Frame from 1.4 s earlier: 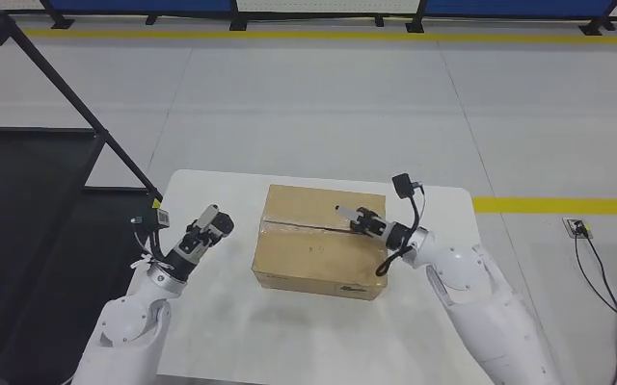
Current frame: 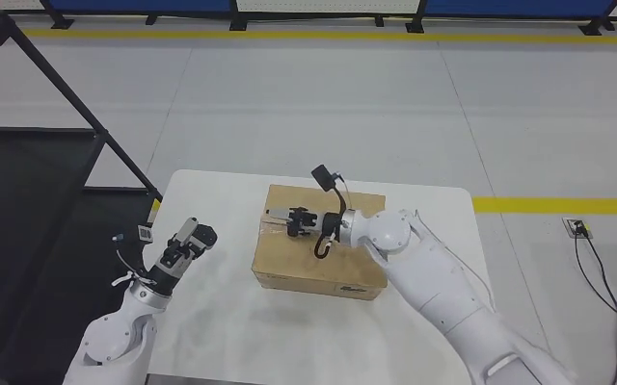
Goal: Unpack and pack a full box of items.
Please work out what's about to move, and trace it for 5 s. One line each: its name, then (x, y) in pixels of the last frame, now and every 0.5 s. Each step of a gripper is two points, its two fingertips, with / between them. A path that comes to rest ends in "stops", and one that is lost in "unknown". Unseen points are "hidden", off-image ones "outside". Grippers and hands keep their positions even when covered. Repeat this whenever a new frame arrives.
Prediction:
taped cardboard box: (322, 243) (326, 244) (329, 245) (335, 247) stops
robot's left gripper: (210, 229)/(192, 220) (213, 230)/(196, 220) (221, 227)/(206, 216) (223, 226)/(209, 215) (224, 226)/(210, 215) (224, 226)/(210, 215) (221, 229)/(206, 218) (220, 230)/(205, 220) stops
robot's right gripper: (268, 211)/(290, 223) (280, 215)/(301, 229) (315, 212)/(334, 228) (341, 211)/(360, 230) (354, 209)/(373, 229) (377, 201)/(387, 220) (342, 201)/(360, 221) (304, 206)/(330, 222) (262, 216)/(292, 225) (251, 235)/(282, 242) (277, 229)/(306, 238)

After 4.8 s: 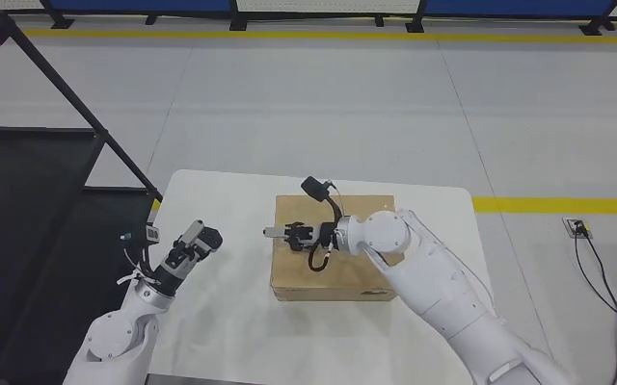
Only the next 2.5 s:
robot's right gripper: (263, 231)/(294, 238) (303, 222)/(332, 235) (361, 203)/(377, 226) (429, 201)/(427, 221) (441, 210)/(436, 224) (441, 210)/(436, 224)

